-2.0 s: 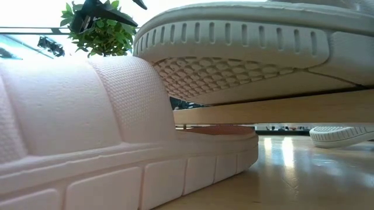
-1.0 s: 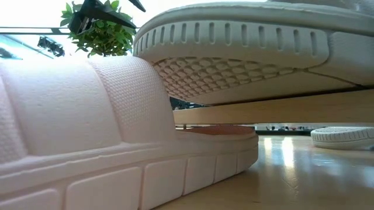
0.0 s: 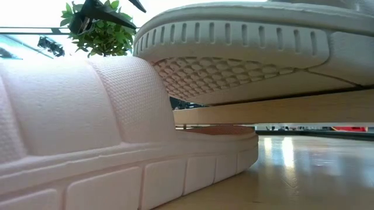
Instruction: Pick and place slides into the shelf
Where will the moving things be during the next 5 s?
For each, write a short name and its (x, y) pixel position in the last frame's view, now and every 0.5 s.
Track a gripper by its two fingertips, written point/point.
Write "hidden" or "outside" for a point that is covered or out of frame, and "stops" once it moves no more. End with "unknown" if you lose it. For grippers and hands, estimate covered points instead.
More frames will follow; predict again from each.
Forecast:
white slide sandal: hidden hidden hidden hidden hidden hidden hidden hidden hidden (225, 3) (192, 9)
black robot gripper: (137, 29)/(146, 12) (148, 12)/(149, 5) outside outside outside outside outside outside outside outside outside

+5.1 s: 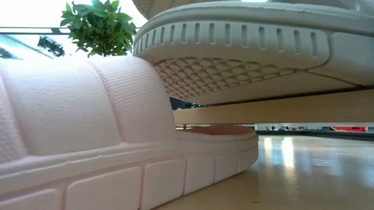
white slide sandal: (184, 10) (175, 23) (171, 48) (166, 59) (162, 62) (162, 64) (162, 68) (162, 74) (163, 81) (164, 86) (164, 88)
black robot gripper: outside outside (183, 38)/(198, 27) (179, 49)/(194, 39) (175, 53)/(190, 44) (174, 55)/(190, 46) (171, 60)/(187, 52) (168, 69)/(184, 61) (166, 76)/(182, 69) (158, 80)/(185, 70) outside

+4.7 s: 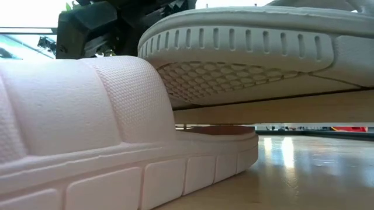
black robot gripper: (153, 80)/(187, 69) outside outside outside outside outside outside (29, 92)/(0, 95) (28, 102)/(3, 102) (27, 112)/(5, 109) outside

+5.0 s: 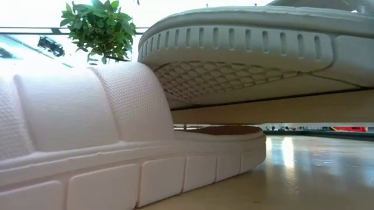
pink slide sandal: (112, 139) (112, 139) (111, 134) (75, 143) (38, 153) (13, 144) hidden hidden hidden hidden (165, 12)
black robot gripper: outside (23, 105)/(0, 102) (41, 90)/(26, 88) outside outside outside outside outside outside outside outside

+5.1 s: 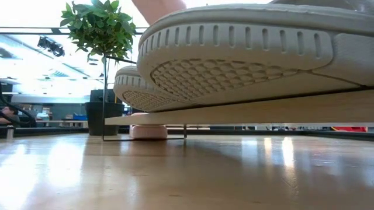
pink slide sandal: (165, 12) (158, 18) (151, 25) (145, 30) (143, 28) (141, 31) (133, 46) (128, 62) (121, 61) (112, 64) (110, 71)
black robot gripper: outside outside outside (153, 20)/(157, 19) (151, 18)/(155, 16) (148, 20)/(153, 18) (140, 36)/(145, 34) (133, 49)/(138, 47) (126, 46)/(130, 44) (116, 47)/(120, 46) (113, 53)/(117, 51)

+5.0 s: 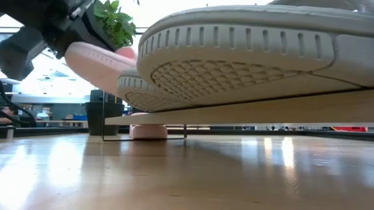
pink slide sandal: (110, 71) (116, 88) (119, 87) (123, 91) (124, 93) (123, 101) (124, 97) (131, 75) (139, 50) (155, 20) hidden
white slide sandal: (272, 52) (272, 52) (272, 52) (275, 52) (279, 50) stops
black robot gripper: (113, 53)/(117, 51) (118, 73)/(123, 70) (122, 72)/(127, 69) (128, 75)/(132, 73) (130, 78)/(135, 75) (124, 93)/(129, 88) (130, 84)/(135, 79) (138, 61)/(143, 57) (147, 34)/(151, 32) (159, 1)/(165, 0) outside

